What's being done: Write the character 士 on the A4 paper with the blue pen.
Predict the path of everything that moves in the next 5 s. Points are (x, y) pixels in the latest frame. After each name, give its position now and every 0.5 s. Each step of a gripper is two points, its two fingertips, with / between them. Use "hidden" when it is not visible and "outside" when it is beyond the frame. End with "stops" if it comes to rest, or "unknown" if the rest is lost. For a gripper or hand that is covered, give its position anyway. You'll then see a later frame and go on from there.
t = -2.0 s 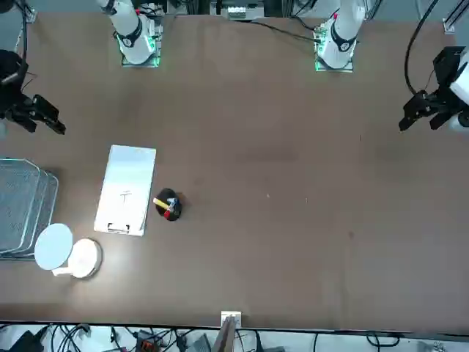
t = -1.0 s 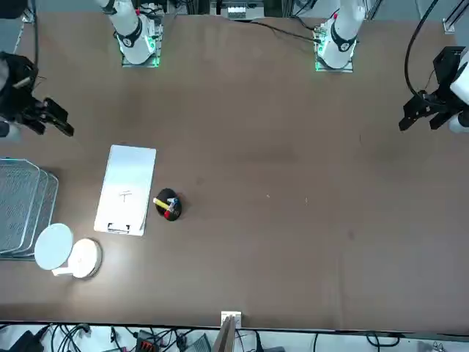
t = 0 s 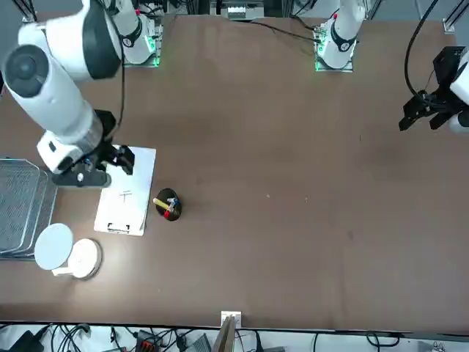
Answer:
left gripper: (103, 175)/(131, 174) (125, 192)/(151, 192) (152, 202)/(176, 203) (163, 203)/(182, 206) (166, 203)/(182, 207) (168, 202)/(181, 207) (169, 202)/(180, 206) (171, 203)/(177, 205) stops

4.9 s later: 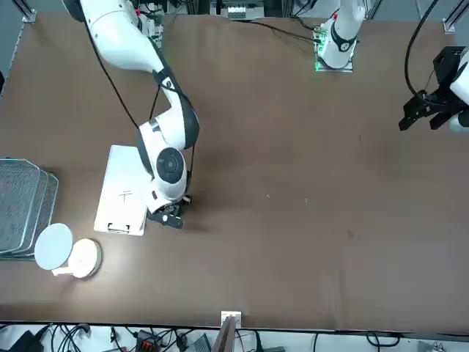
blue pen: hidden hidden hidden (156, 192) (136, 185) (119, 185) (118, 179) (115, 173) (112, 172) stops
left gripper: (171, 202)/(174, 204) (170, 202)/(174, 203) (166, 199)/(170, 200) (155, 190)/(159, 191) (136, 183)/(140, 183) (119, 182)/(123, 182) (117, 176)/(122, 176) (114, 170)/(118, 170) (110, 170)/(115, 170) (108, 170)/(112, 170) (106, 171)/(110, 170)

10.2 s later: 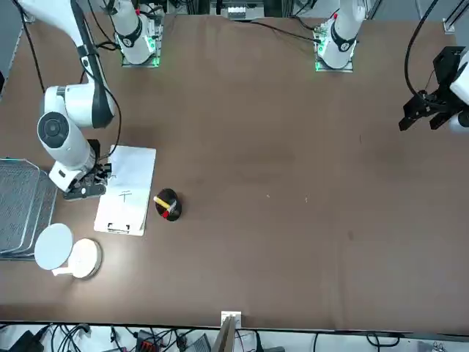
blue pen: (106, 181) (106, 183) (106, 183) (107, 183) (111, 182) (115, 182) (118, 181) (118, 180) (113, 178) stops
left gripper: (103, 180)/(108, 179) (103, 181)/(108, 180) (104, 182)/(108, 181) (105, 182)/(109, 181) (109, 181)/(113, 180) (112, 180)/(117, 180) (116, 179)/(121, 179) (116, 178)/(120, 178) (111, 177)/(115, 176) stops

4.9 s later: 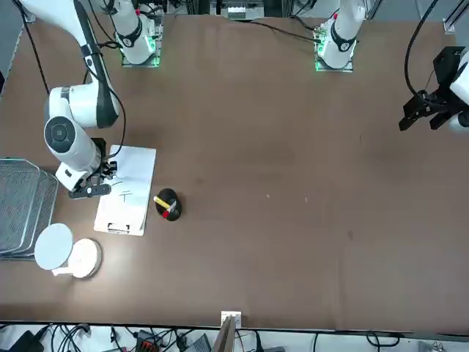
blue pen: (111, 177) (112, 176) (112, 177) (112, 178) (112, 179) (112, 181) (112, 183) (111, 186) (109, 187) (114, 186) (126, 185)
left gripper: (108, 176)/(113, 175) (110, 175)/(114, 175) (110, 176)/(114, 175) (110, 177)/(114, 176) (110, 178)/(114, 178) (110, 180)/(114, 180) (110, 183)/(114, 182) (108, 186)/(113, 185) (107, 186)/(112, 186) (113, 185)/(118, 184) (125, 183)/(130, 182)

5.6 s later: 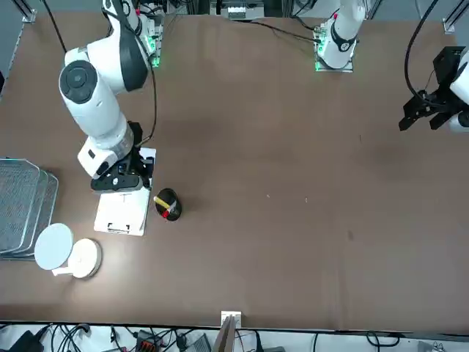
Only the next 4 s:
blue pen: (141, 183) (150, 187) (158, 191) (166, 195) (169, 198) (171, 200) stops
left gripper: (141, 180)/(145, 180) (149, 184)/(153, 184) (156, 188)/(161, 187) (164, 192)/(169, 191) (167, 194)/(171, 194) (169, 197)/(174, 196) (166, 196)/(178, 195) (153, 189)/(176, 187) (132, 177)/(160, 175)

